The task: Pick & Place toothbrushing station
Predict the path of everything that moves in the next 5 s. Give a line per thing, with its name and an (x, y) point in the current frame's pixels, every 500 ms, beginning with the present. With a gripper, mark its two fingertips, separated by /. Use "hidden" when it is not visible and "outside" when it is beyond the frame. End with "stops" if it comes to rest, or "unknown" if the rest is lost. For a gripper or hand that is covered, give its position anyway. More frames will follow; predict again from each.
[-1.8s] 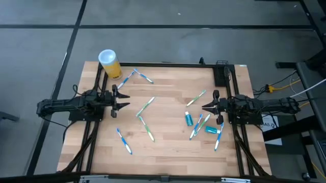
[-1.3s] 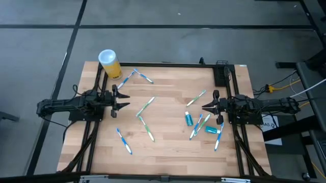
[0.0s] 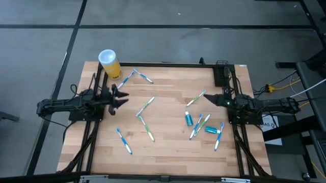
robot's left gripper: (129, 93)/(129, 97) (126, 90)/(124, 93) (104, 83)/(99, 88) (104, 77)/(100, 82) (105, 69)/(103, 71) (106, 69)/(103, 71) (104, 78)/(100, 82) (120, 65)/(119, 71) (124, 54)/(128, 56) (114, 52)/(120, 55) (110, 52)/(117, 56)
robot's right gripper: (204, 95)/(204, 95) (233, 91)/(231, 90) (243, 96)/(242, 94) (244, 85)/(242, 84) (246, 79)/(245, 78) (241, 78)/(240, 77) (253, 83)/(251, 81) (232, 72)/(231, 70) (216, 86)/(218, 86) (200, 99)/(202, 99) (201, 95)/(206, 97)

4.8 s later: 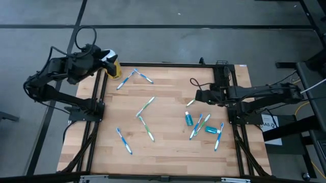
green and white toothbrush: (196, 98) (196, 98) (196, 98) (196, 98) (196, 98) (195, 101) (190, 92) (190, 79) (199, 66) (207, 53) (217, 53)
robot's left gripper: (110, 51)/(117, 55) (111, 52)/(117, 56) (113, 51)/(119, 56) (114, 51)/(121, 56) (117, 51)/(122, 56) (117, 52)/(122, 56) (117, 52)/(122, 57) (119, 55)/(124, 61) (129, 62)/(133, 69) (133, 73)/(137, 79) (133, 72)/(138, 78)
robot's right gripper: (200, 98)/(204, 99) (203, 96)/(208, 98) (202, 92)/(206, 94) (203, 89)/(207, 91) (202, 92)/(206, 94) (202, 93)/(202, 93) (184, 89)/(185, 89) (192, 64)/(192, 64) (195, 57)/(195, 56) (210, 41)/(211, 41) (222, 40)/(223, 40)

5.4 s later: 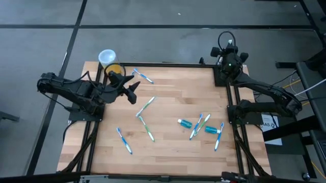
green and white toothbrush: (224, 53) (225, 53) (225, 52) (223, 56) (222, 60) (220, 64) stops
robot's left gripper: (134, 76)/(139, 81) (132, 80)/(138, 85) (130, 80)/(136, 85) (128, 80)/(133, 85) (127, 82)/(133, 87) (126, 82)/(132, 88) (126, 82)/(131, 87) (120, 81)/(125, 86) (122, 82)/(127, 87) (122, 85)/(127, 90) (122, 87)/(127, 93)
robot's right gripper: (230, 43)/(231, 43) (231, 43)/(231, 43) (231, 41)/(232, 42) (228, 44)/(228, 44) (224, 46)/(225, 46) (219, 48)/(224, 48) (212, 50)/(216, 49) (190, 69)/(192, 67) (185, 113)/(186, 110) (175, 124)/(177, 119) (178, 123)/(179, 116)

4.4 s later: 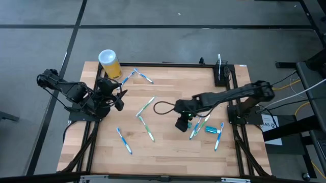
small teal mouthwash bottle: (185, 123) (185, 123) (185, 123) (185, 123) (182, 121) (157, 109) (158, 101) (164, 102) (167, 104) (167, 107) (170, 111)
robot's left gripper: (122, 84)/(127, 90) (122, 87)/(127, 93) (122, 87)/(127, 93) (122, 87)/(127, 93) (122, 87)/(126, 93) (121, 85)/(126, 91) (120, 88)/(124, 92) (134, 104)/(137, 108) (140, 117)/(144, 121) (140, 121)/(144, 125) (140, 122)/(144, 126)
robot's right gripper: (177, 125)/(179, 120) (178, 123)/(180, 116) (179, 125)/(181, 118) (177, 124)/(179, 118) (175, 121)/(175, 119) (148, 103)/(149, 101) (153, 95)/(154, 92) (166, 97)/(168, 95) (166, 100)/(167, 98) (164, 103)/(166, 101) (167, 107)/(169, 104)

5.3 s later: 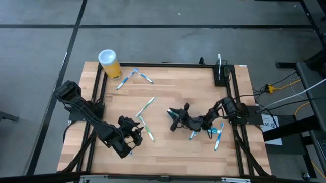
small teal mouthwash bottle: (172, 114) (173, 111) (169, 111) (159, 117) (153, 120) (153, 120) (153, 120) (153, 119) (152, 115) (152, 112) (155, 100)
robot's left gripper: (140, 123)/(144, 126) (141, 124)/(144, 128) (141, 126)/(144, 130) (142, 129)/(145, 132) (140, 128)/(144, 131) (139, 120)/(142, 124) (129, 108)/(132, 112) (125, 100)/(128, 104) stops
robot's right gripper: (168, 110)/(170, 108) (167, 107)/(169, 105) (165, 105)/(167, 102) (164, 111)/(166, 109) (160, 132)/(160, 130) (167, 138)/(165, 134) (165, 128)/(161, 126) (159, 127)/(155, 126) (155, 130)/(151, 129) (154, 123)/(150, 121) (161, 100)/(160, 95)

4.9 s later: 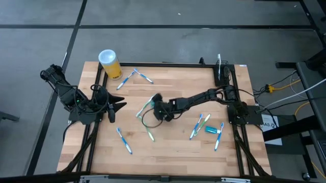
small teal mouthwash bottle: (154, 103) (159, 89) (159, 89) (159, 89) (159, 89) (159, 89) (159, 89) (160, 89) (160, 90) (161, 93) (161, 95)
robot's left gripper: (125, 98)/(127, 102) (124, 95)/(126, 99) (122, 89)/(124, 93) (119, 86)/(122, 89) (117, 82)/(119, 86) (116, 80)/(118, 84) (116, 79)/(118, 83) (115, 77)/(117, 81) (115, 76)/(117, 80) (116, 78)/(118, 82) (118, 82)/(119, 87)
robot's right gripper: (159, 105)/(157, 102) (162, 90)/(164, 87) (162, 77)/(164, 77) (159, 80)/(161, 82) (157, 82)/(160, 83) (161, 82)/(163, 82) (158, 82)/(163, 83) (161, 84)/(166, 86) (159, 86)/(164, 88) (161, 87)/(165, 90) (160, 94)/(165, 97)

